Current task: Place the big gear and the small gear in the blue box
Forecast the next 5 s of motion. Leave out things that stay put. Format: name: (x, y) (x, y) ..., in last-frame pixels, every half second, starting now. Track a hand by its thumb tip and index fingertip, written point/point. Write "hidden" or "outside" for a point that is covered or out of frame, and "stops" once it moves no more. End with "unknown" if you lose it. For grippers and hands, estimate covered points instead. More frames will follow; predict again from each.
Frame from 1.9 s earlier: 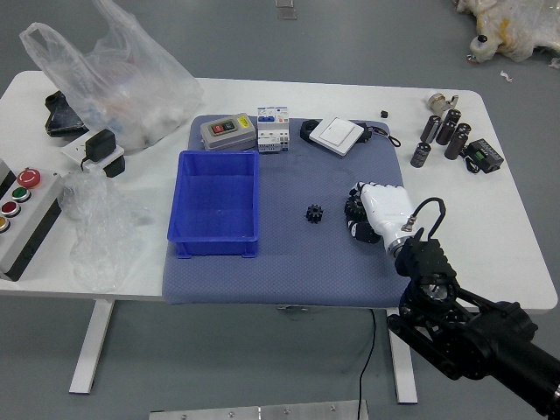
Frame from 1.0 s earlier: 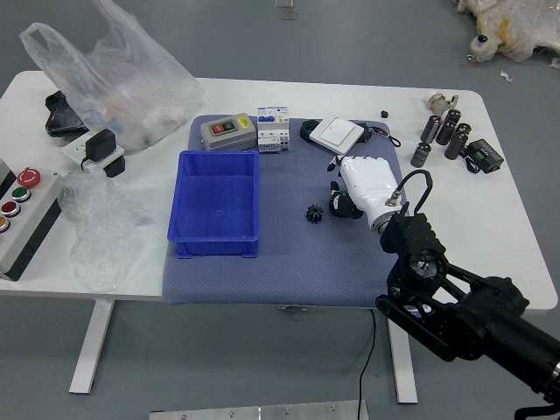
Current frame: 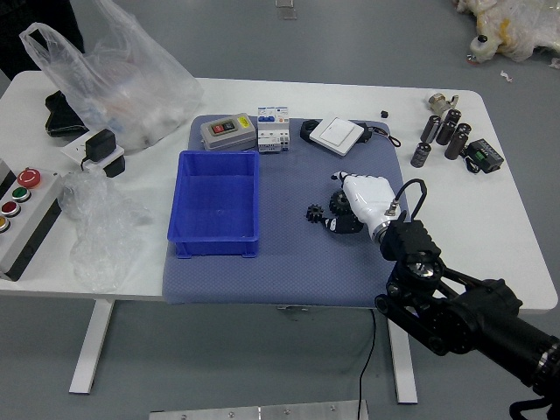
big black gear: (340, 203) (340, 199) (304, 200) (266, 202) (270, 204) (295, 206) (319, 207) (343, 209) (348, 207) stops
blue plastic box: (215, 203) (215, 203) (215, 203) (206, 204) (200, 204) (200, 204) (200, 204) (200, 204) (225, 207) (232, 207) (233, 207)
white and black robot hand: (321, 220)/(333, 177) (327, 203)/(333, 180) (295, 186)/(298, 175) (247, 185)/(244, 175) (245, 189)/(240, 171) (268, 188)/(268, 160) (291, 188)/(295, 149) (314, 187)/(323, 139) (335, 212)/(348, 160) (334, 221)/(346, 175) (337, 218)/(344, 191)
human hand on the left: outside (16, 23)/(7, 32) (49, 31)/(48, 39) (71, 35)/(71, 41) (81, 31)/(79, 37) (98, 25)/(96, 31) (116, 20)/(113, 25) (134, 14)/(130, 19) (137, 11)/(133, 16) (132, 10)/(128, 14) (108, 29)/(104, 35)
human hand on the right: outside (218, 24)/(223, 19) (216, 34)/(223, 30) (227, 37)/(234, 34) (236, 54)/(245, 53) (236, 85)/(250, 89) (236, 117)/(254, 126) (236, 149)/(259, 162) (257, 173)/(270, 176) (261, 154)/(280, 164) (248, 45)/(243, 56)

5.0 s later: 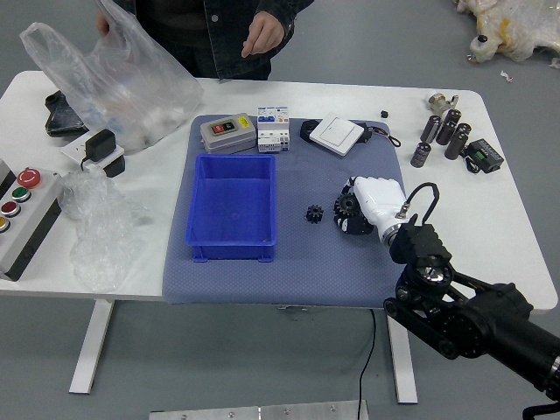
big black gear: (347, 206) (325, 174) (250, 183) (241, 204) (230, 214) stops
small black gear: (314, 213) (314, 213) hidden hidden hidden (314, 213) (314, 213) (314, 213) (313, 206) (289, 172) (214, 186)
white and black robot hand: (337, 218)/(344, 191) (314, 187)/(318, 161) (243, 199)/(241, 168) (239, 219)/(233, 184) (245, 218)/(232, 163) (299, 171)/(301, 123) (307, 214)/(308, 175) (310, 228)/(312, 194) (313, 215)/(312, 195) (291, 183)/(285, 164) (219, 198)/(209, 176)
human hand on the left: (108, 29)/(104, 35) (107, 31)/(101, 39) (122, 3)/(120, 8) outside outside outside outside outside outside outside outside
human hand on the right: (248, 45)/(243, 56) (283, 51)/(287, 53) (239, 61)/(244, 63) (149, 34)/(155, 37) outside outside outside outside outside outside outside

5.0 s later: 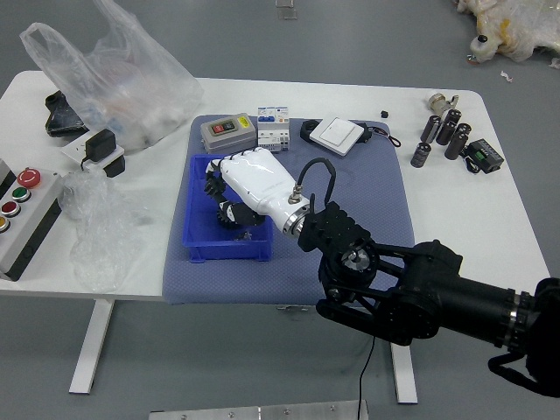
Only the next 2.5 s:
small black gear: (214, 186) (222, 199) (209, 217) (203, 224) stops
white and black robot hand: (219, 198)/(209, 176) (228, 213)/(216, 186) (241, 194)/(234, 154) (295, 157)/(302, 109) (358, 151)/(375, 116) (387, 141)/(407, 116)

